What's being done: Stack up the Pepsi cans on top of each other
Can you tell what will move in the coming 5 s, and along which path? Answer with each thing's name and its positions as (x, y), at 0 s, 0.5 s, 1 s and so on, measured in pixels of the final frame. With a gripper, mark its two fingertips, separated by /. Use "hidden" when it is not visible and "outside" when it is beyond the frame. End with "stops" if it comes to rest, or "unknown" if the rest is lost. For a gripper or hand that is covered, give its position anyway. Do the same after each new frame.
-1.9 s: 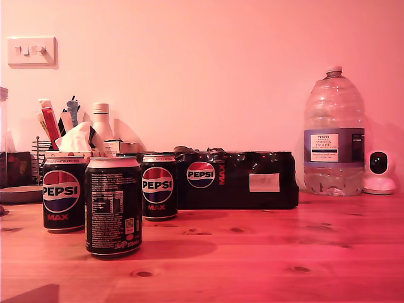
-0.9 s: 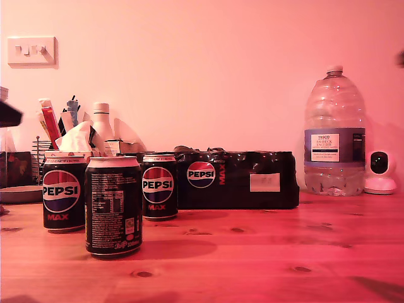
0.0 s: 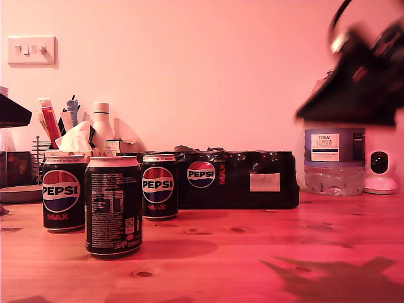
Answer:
black Pepsi Max can: (159, 187) (159, 187) (159, 187) (159, 187) (159, 187) (159, 187) (158, 187) (158, 187) (158, 187) (163, 187) (167, 179)
left gripper: (29, 123)/(32, 113) (27, 127)/(30, 116) (19, 133)/(22, 125) (15, 141)/(18, 131) (15, 141)/(17, 132) (15, 141)/(17, 133) (15, 141)/(17, 133) (15, 141)/(17, 133) (15, 141)/(17, 133) (9, 144)/(12, 134) outside
right gripper: (295, 114)/(299, 119) (211, 120)/(214, 124) (178, 145)/(190, 151) (161, 163)/(180, 166) (153, 160)/(175, 162) (150, 155)/(172, 158) (139, 160)/(165, 163) (139, 167)/(166, 167) (140, 169)/(167, 168) (142, 171)/(171, 169) (144, 165)/(175, 164)

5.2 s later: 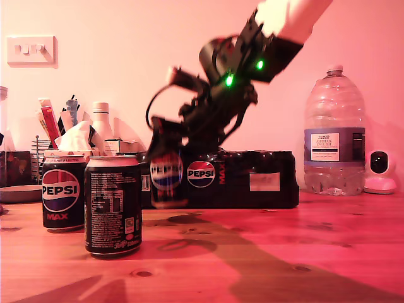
black Pepsi Max can: (169, 173) (169, 143) (169, 119) (169, 96) (171, 87) (165, 75) (142, 54) (126, 62) (120, 81) (114, 100) (116, 107)
left gripper: outside outside outside outside outside (14, 163)/(17, 155) (20, 173)/(24, 165) (31, 184)/(35, 175) (42, 188)/(46, 179) (52, 192)/(56, 184) (54, 193)/(58, 184)
right gripper: (145, 160)/(176, 160) (148, 130)/(179, 133) (147, 104)/(180, 109) (147, 78)/(180, 85) (146, 66)/(182, 75) (136, 48)/(178, 62) (110, 23)/(160, 43) (94, 29)/(145, 51) (90, 50)/(139, 70) (86, 70)/(134, 88) (87, 78)/(135, 95)

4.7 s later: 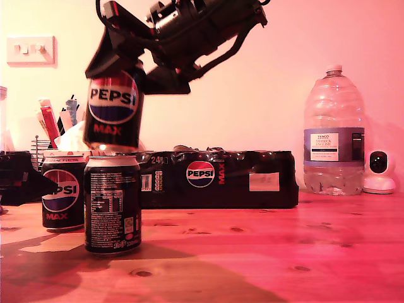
black Pepsi Max can: (114, 106) (117, 107) (120, 108) (125, 108) (130, 107) stops
black Pepsi Max can: (114, 207) (116, 207) (119, 207) (125, 208) (130, 208) stops
right gripper: (86, 76)/(133, 93) (88, 79)/(136, 96) (90, 82)/(140, 98) (94, 82)/(144, 98) (98, 83)/(148, 98) (97, 83)/(148, 98) (98, 83)/(148, 98) (98, 83)/(149, 97) (96, 87)/(150, 101) (92, 78)/(149, 92) (91, 67)/(150, 83)

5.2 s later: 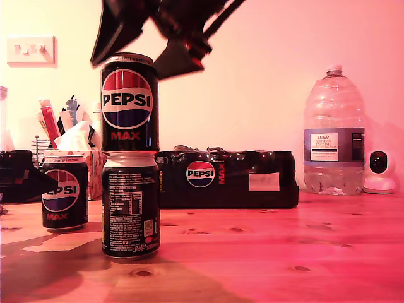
black Pepsi Max can: (66, 194) (66, 194) (66, 194) (66, 194) (66, 194) (66, 194) (66, 194) (66, 194) (68, 194) (71, 194) (74, 194)
left gripper: (55, 190)/(59, 182) (56, 189)/(59, 182) (62, 186)/(66, 175) (68, 191)/(79, 176) (70, 193)/(86, 180) (69, 199)/(93, 188) (69, 199)/(93, 188) (69, 199)/(92, 188) (69, 198)/(94, 189) (71, 198)/(97, 189) (73, 198)/(100, 189)
right gripper: (92, 65)/(150, 81) outside outside outside outside outside outside (291, 73)/(294, 78) (327, 62)/(330, 66) (389, 59)/(392, 66) outside

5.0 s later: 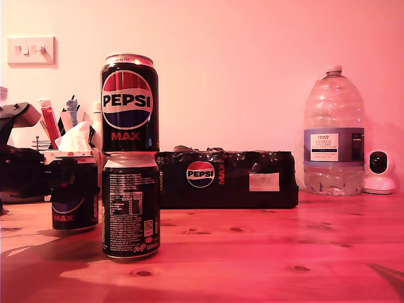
black Pepsi Max can: (74, 194) (68, 165) (57, 109) (62, 78) (72, 35) (94, 19) (113, 5) (119, 8) (124, 10) (129, 11) (129, 12)
left gripper: (73, 198)/(100, 189) (66, 166)/(94, 160) (54, 106)/(84, 107) (64, 71)/(93, 76) (77, 18)/(101, 28) (99, 8)/(123, 13) (118, 0)/(141, 0) (124, 0)/(148, 2) (131, 0)/(154, 3) (137, 0)/(159, 4) (138, 0)/(160, 4)

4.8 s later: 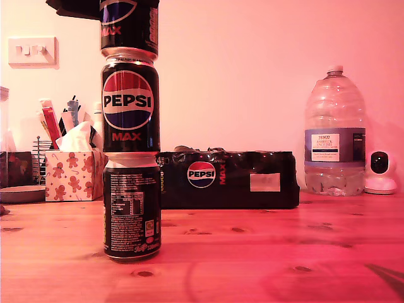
left gripper: (137, 0)/(159, 4) (138, 0)/(160, 5) (139, 0)/(161, 5) (134, 0)/(156, 3) (133, 0)/(155, 3) (135, 0)/(157, 4) (130, 0)/(158, 5) (123, 0)/(160, 5) (122, 0)/(162, 5) outside outside

